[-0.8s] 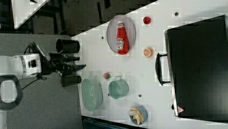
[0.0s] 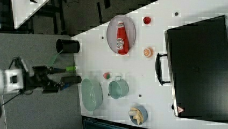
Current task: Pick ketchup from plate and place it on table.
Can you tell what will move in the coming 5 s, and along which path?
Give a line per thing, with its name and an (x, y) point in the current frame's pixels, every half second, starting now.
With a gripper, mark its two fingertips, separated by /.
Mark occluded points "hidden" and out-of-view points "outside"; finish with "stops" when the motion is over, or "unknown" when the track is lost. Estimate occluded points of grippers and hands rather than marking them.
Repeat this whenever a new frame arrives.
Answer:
red ketchup bottle: (122, 39) (122, 39) (122, 39) (122, 39) (122, 38) (119, 37) (109, 37) (107, 46) (111, 60) (124, 65) (138, 69)
black robot gripper: (66, 70)/(69, 85) (88, 61)/(91, 71) (109, 53)/(113, 56) (120, 43)/(123, 44) (123, 43)/(126, 44) (123, 44)/(126, 44) (113, 44)/(116, 45) (110, 54)/(113, 54) (112, 70)/(116, 70) (122, 75)/(125, 75) (133, 77)/(136, 78)

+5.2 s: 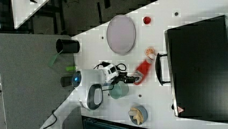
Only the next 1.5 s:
black robot gripper: (137, 78)/(140, 79) (114, 72)/(120, 77) (91, 66)/(100, 75) (78, 63)/(89, 73)

